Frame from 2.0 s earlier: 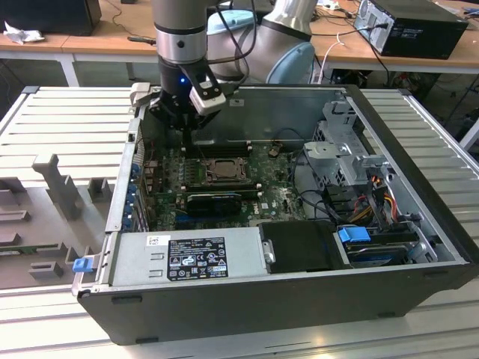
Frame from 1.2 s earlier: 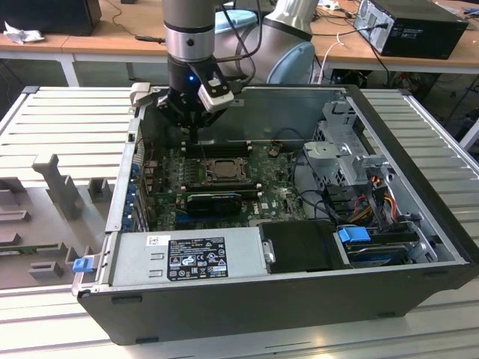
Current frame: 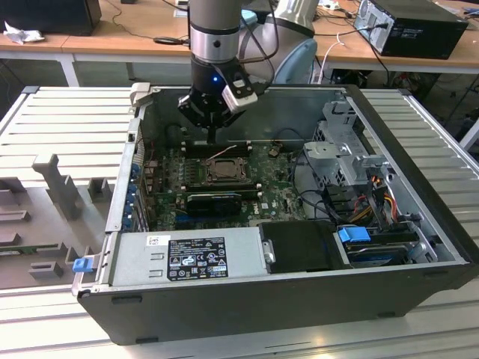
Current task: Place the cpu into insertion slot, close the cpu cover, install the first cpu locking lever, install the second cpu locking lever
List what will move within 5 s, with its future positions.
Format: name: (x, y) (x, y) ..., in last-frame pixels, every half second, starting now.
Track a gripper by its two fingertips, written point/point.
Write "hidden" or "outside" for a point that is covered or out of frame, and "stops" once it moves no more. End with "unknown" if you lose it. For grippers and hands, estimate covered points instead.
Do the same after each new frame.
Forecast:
gripper: (212, 143)/(212, 143) (213, 144)/(213, 144) (214, 145)/(213, 145) (214, 142)/(214, 142) (216, 143)/(216, 143) (221, 145)/(221, 145) (227, 147)/(226, 147) (230, 151)/(230, 151) (231, 153)/(231, 153) stops

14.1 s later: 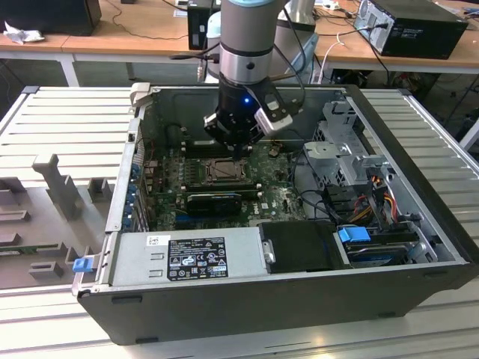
gripper: (237, 159)/(236, 159) (237, 164)/(236, 164) (234, 170)/(234, 170) (233, 172)/(233, 172) (229, 174)/(228, 174) (222, 175)/(222, 175) (221, 177)/(221, 177) (216, 178)/(216, 178) (213, 180)/(212, 180) (212, 183)/(212, 183) (209, 184)/(208, 184)

